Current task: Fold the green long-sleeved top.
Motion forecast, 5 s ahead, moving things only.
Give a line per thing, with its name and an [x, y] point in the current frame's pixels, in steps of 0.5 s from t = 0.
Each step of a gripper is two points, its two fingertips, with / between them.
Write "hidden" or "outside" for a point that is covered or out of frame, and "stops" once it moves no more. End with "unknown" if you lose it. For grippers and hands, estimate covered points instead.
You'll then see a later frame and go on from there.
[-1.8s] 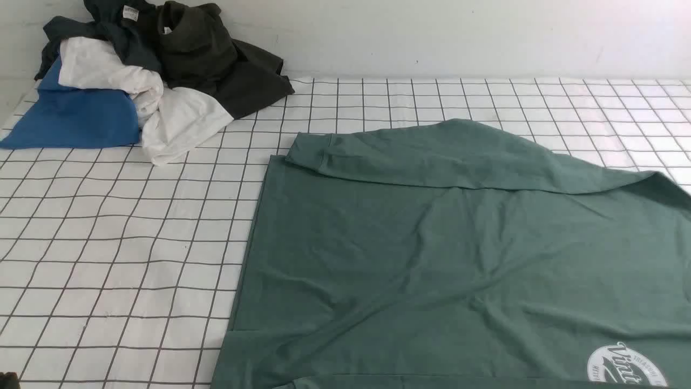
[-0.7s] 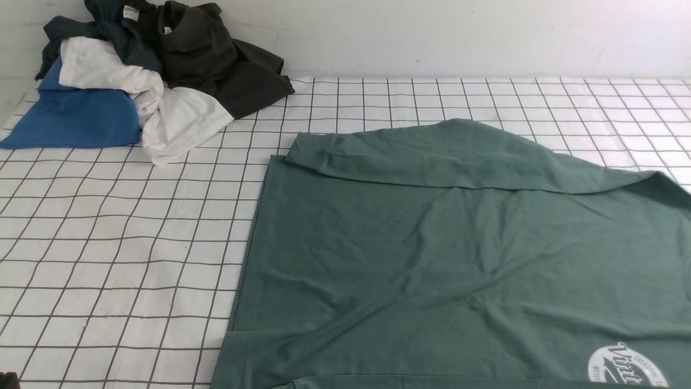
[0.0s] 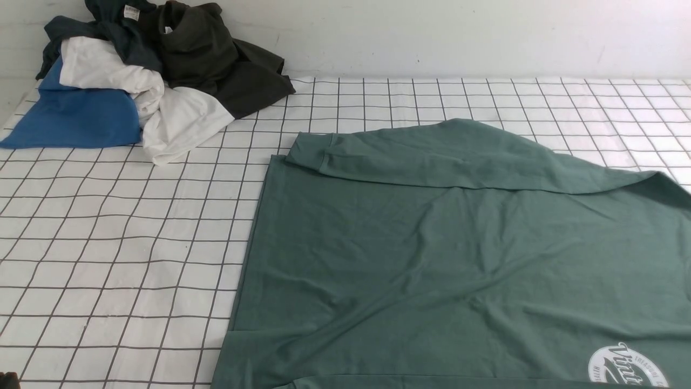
robot's left gripper: outside [40, 374]/[40, 374] [65, 367]/[65, 367] [64, 312]/[64, 312] [150, 334]/[151, 335] outside outside outside [312, 294]/[315, 297] [280, 195]/[283, 197] [267, 202]/[290, 213]
robot's right gripper: outside outside outside outside outside [659, 372]/[659, 372] [652, 368]/[652, 368] [649, 370]/[649, 370] [655, 356]/[655, 356] [661, 345]/[661, 345] [674, 312]/[674, 312]

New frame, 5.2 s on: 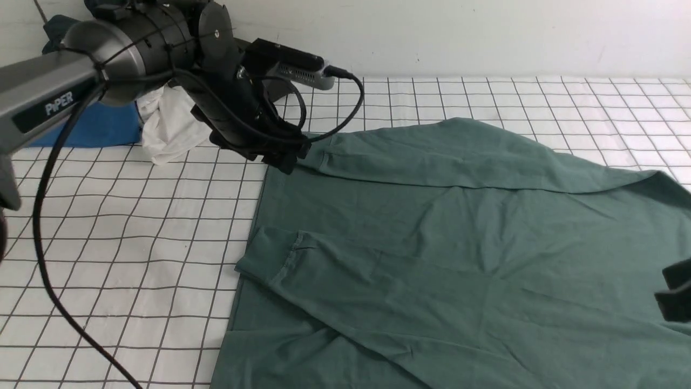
green long-sleeved top: [472, 271] [472, 271] [472, 271] [472, 271] [472, 270] [470, 273] [466, 286] stops
robot's left gripper: [265, 160]/[295, 171] [290, 151]/[319, 157] [296, 149]/[324, 150] [305, 155]/[315, 155] [317, 114]/[318, 114] [310, 97]/[311, 97] [258, 231]/[259, 231] [239, 261]/[257, 269] [283, 346]/[296, 373] outside outside
robot's right gripper: [678, 281]/[678, 281] [643, 218]/[643, 218] [639, 229]/[639, 229] [640, 229]/[640, 229] [640, 224]/[640, 224] [672, 234]/[672, 234] outside outside [638, 312]/[638, 312] outside outside

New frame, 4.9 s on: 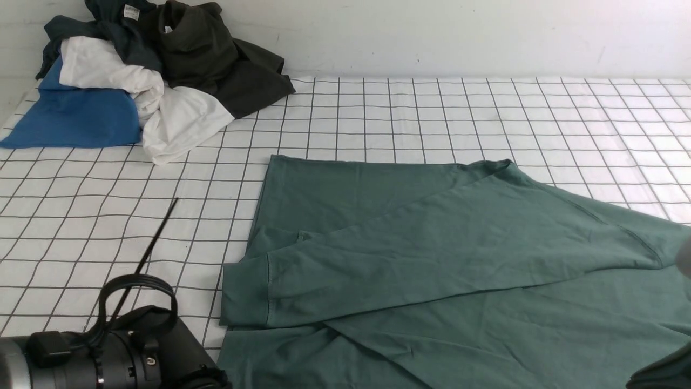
green long-sleeved top: [465, 287] [465, 287] [465, 287] [465, 288] [464, 289] [460, 290] [442, 296] [428, 300] [425, 298] [419, 293] [412, 288]
robot's left gripper: outside outside outside outside outside outside outside outside outside outside [169, 284]/[170, 286]
robot's right gripper: outside outside outside outside outside [655, 382]/[655, 382] [669, 370]/[670, 368] outside outside outside [663, 318]/[664, 317]

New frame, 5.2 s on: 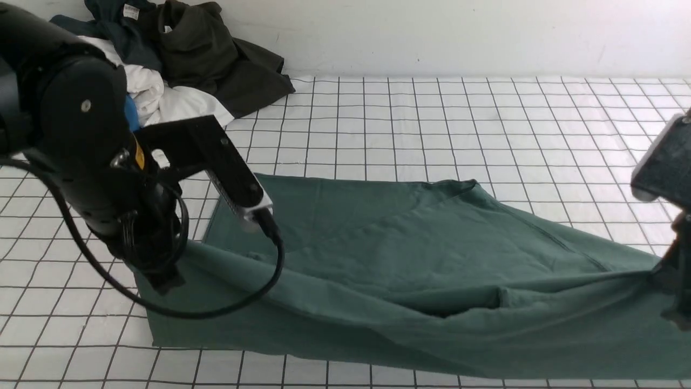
green long-sleeved top: [410, 286] [409, 259] [419, 237] [431, 235] [434, 237] [434, 237] [438, 237] [470, 234] [454, 232] [409, 235] [407, 237]
robot's left gripper: [159, 253]/[160, 255] [174, 181]/[175, 182] [187, 155]/[188, 156] [192, 161]/[202, 170] [198, 161]/[223, 169] [223, 237]/[223, 237] [224, 243]/[224, 243] [212, 202]/[212, 202] [187, 150]/[187, 150] [175, 135]/[175, 135] [303, 162]/[303, 162]
robot's right gripper: [664, 284]/[664, 283] [605, 214]/[606, 213] [579, 172]/[580, 171] [570, 155]/[581, 149] [654, 128]/outside outside [668, 278]/outside outside [499, 93]/[505, 90] [298, 172]/[310, 169] [418, 94]/[449, 79]

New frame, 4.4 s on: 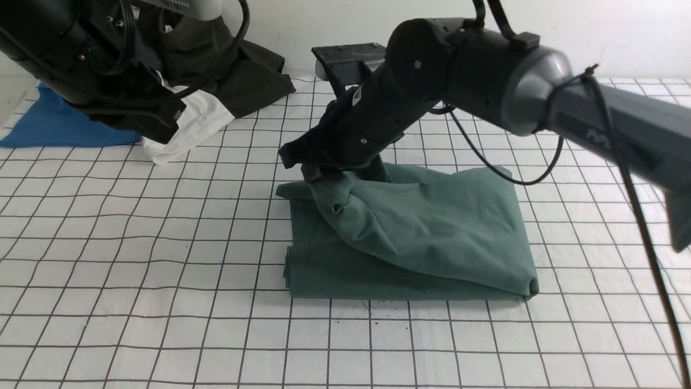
robot's left gripper: [172, 136]/[172, 136] [279, 149]/[279, 149] [310, 268]/[310, 268] [285, 227]/[285, 227] [110, 292]/[110, 292] outside outside stops
robot's right gripper: [305, 173]/[313, 170] [390, 98]/[423, 82] [518, 246]/[519, 246] [532, 218]/[532, 218] [689, 153]/[689, 153] outside outside outside outside outside outside

